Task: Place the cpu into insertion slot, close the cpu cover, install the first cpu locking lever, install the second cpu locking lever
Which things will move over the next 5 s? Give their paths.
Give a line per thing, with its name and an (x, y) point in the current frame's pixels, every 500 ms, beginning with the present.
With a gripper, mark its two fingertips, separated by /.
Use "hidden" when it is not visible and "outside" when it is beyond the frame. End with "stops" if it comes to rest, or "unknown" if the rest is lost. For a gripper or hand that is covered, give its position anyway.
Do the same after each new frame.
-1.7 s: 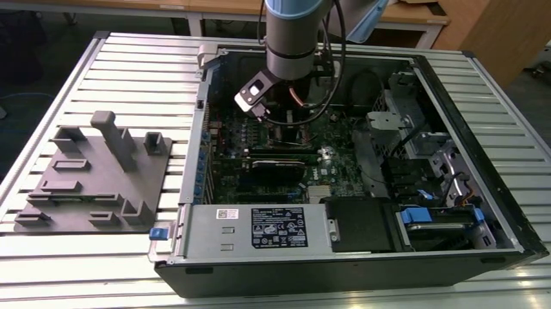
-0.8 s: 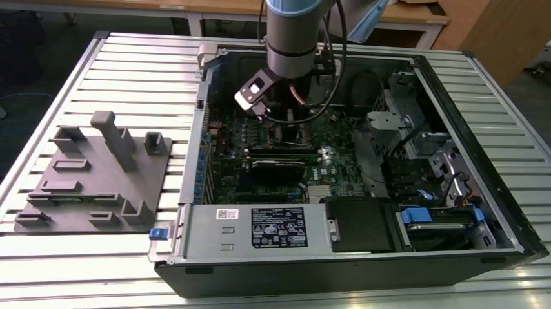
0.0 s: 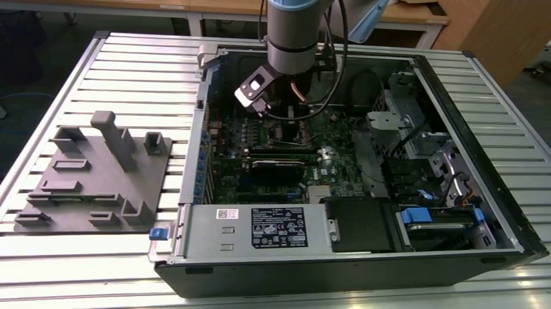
gripper: (287, 146)/(285, 128) (287, 145)/(285, 127) (288, 144)/(286, 125) (288, 144)/(286, 125) (287, 142)/(286, 127) (287, 140)/(286, 131) (287, 136)/(286, 135) stops

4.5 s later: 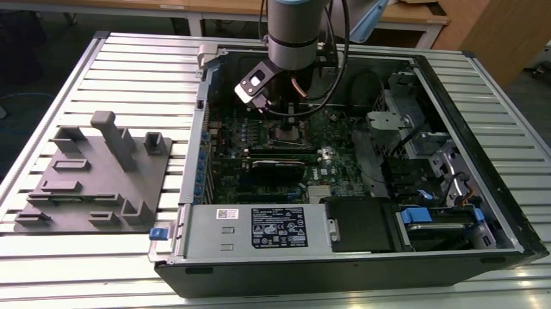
gripper: (287, 135)/(287, 135) (286, 135)/(285, 135) (285, 135)/(285, 134) (285, 132)/(285, 132) (286, 129)/(286, 129) (286, 127)/(286, 127) (286, 125)/(286, 125) (287, 124)/(287, 124) (287, 122)/(287, 122) stops

